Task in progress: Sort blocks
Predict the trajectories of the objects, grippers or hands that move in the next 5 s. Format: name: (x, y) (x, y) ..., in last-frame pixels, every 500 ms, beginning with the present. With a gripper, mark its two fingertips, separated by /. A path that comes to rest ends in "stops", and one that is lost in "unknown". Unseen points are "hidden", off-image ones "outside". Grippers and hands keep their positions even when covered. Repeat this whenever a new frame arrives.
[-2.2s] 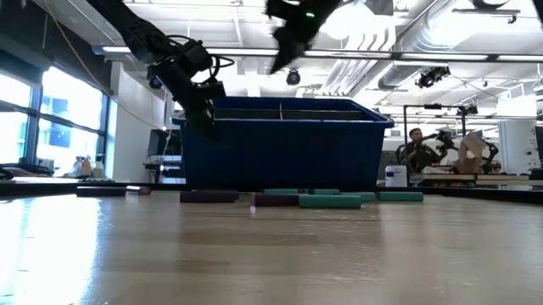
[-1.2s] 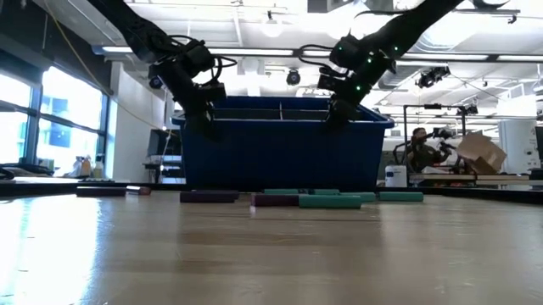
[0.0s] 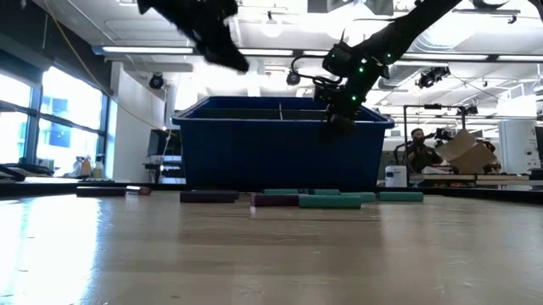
robot's left gripper: (247, 71)/(247, 67) (221, 154)/(229, 153) (211, 179)/(211, 179) (212, 181)/(212, 181) (204, 186)/(204, 186) (213, 183)/(213, 183) (205, 181)/(205, 181) (203, 186)/(203, 186) (191, 172)/(191, 172) (206, 102)/(207, 102) (218, 125)/(220, 126)
robot's right gripper: (322, 157)/(322, 154) (322, 157)/(322, 154) (322, 156)/(321, 154) (321, 156)/(321, 154) (320, 156)/(320, 153) (319, 155)/(319, 153) (316, 153)/(316, 151) stops

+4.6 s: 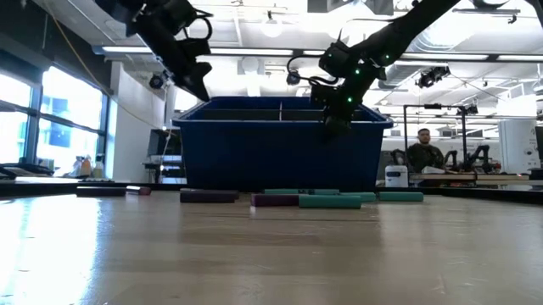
robot's left gripper: (207, 100)/(209, 101) (216, 129)/(217, 132) (214, 134)/(215, 137) (214, 135)/(214, 137) (215, 134)/(215, 137) (216, 133)/(218, 135) stops
robot's right gripper: (315, 152)/(315, 150) (313, 152)/(314, 148) (316, 149)/(317, 143) (324, 131)/(323, 128) (240, 125)/(246, 129) (183, 176)/(197, 177) (187, 200)/(202, 200) (200, 148)/(213, 147) (185, 165)/(204, 167) (199, 192)/(223, 193) (212, 222)/(228, 219)

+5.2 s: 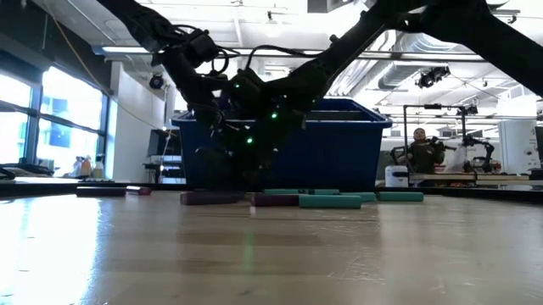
purple block: (222, 196) (263, 120) (307, 80) hidden hidden hidden hidden hidden hidden hidden hidden
purple block: hidden hidden (214, 196) (214, 196) (214, 196) (214, 196) (214, 196) (219, 196) (220, 196) (221, 196) (233, 170)
robot's right gripper: (214, 223)/(220, 222) (256, 118)/(259, 120) (302, 89)/(306, 89) (327, 116)/(332, 117) (304, 98)/(312, 98) (248, 100)/(247, 105) (214, 184)/(211, 183) (209, 205)/(205, 202) (220, 214)/(219, 211) (222, 232)/(221, 230) (220, 230)/(221, 229)

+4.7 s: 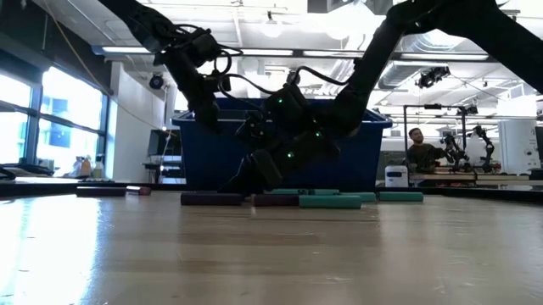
purple block: (221, 196) (242, 153) (263, 110) (284, 68) (305, 80) (314, 89) hidden hidden hidden hidden hidden
robot's right gripper: (221, 231)/(222, 230) (218, 226)/(219, 226) (232, 139)/(231, 140) (277, 78)/(280, 78) (303, 88)/(307, 88) (308, 114)/(314, 114) (290, 100)/(296, 100) (249, 46)/(249, 50) (220, 53)/(222, 58) (213, 125)/(217, 129) (199, 206)/(211, 203)

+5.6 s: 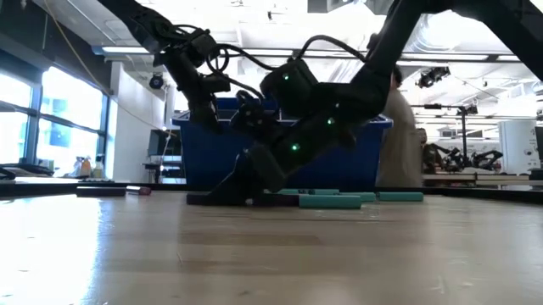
purple block: (216, 200) (263, 136) (311, 71) hidden hidden hidden hidden hidden hidden hidden hidden
purple block: (281, 200) (299, 200) (317, 199) (322, 199) (322, 199) (322, 199) (322, 199) (321, 199) (318, 199) (313, 190) (290, 64)
robot's right gripper: (216, 235)/(217, 233) (255, 111)/(255, 111) (312, 65)/(316, 64) (315, 94)/(320, 94) (295, 74)/(302, 75) (282, 40)/(279, 47) (287, 149)/(281, 158) (317, 204)/(312, 201) (315, 219)/(311, 215) (312, 215)/(311, 214) (288, 81)/(289, 81)

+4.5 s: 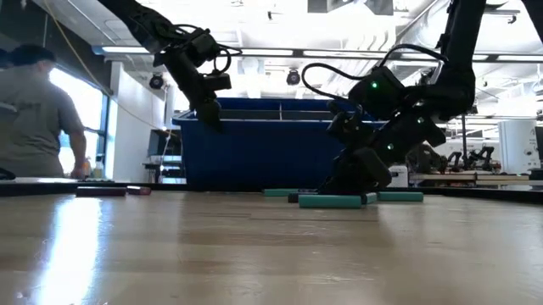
purple block: (315, 198) (292, 72) hidden hidden hidden hidden hidden hidden hidden hidden hidden
robot's left gripper: (221, 128)/(223, 131) (221, 128)/(223, 131) (223, 128)/(225, 131) (223, 128)/(224, 131) (223, 128)/(224, 131) (223, 128)/(224, 131) (223, 128)/(224, 131) (224, 127)/(225, 130) (223, 83)/(224, 87) (166, 95)/(166, 94) (149, 154)/(144, 155)
robot's right gripper: (314, 218)/(313, 216) (288, 88)/(289, 87) (298, 65)/(301, 64) (301, 109)/(311, 110) (293, 76)/(295, 80) (303, 127)/(301, 126) (306, 147)/(307, 142) (312, 163)/(313, 157) (314, 164)/(314, 162) stops

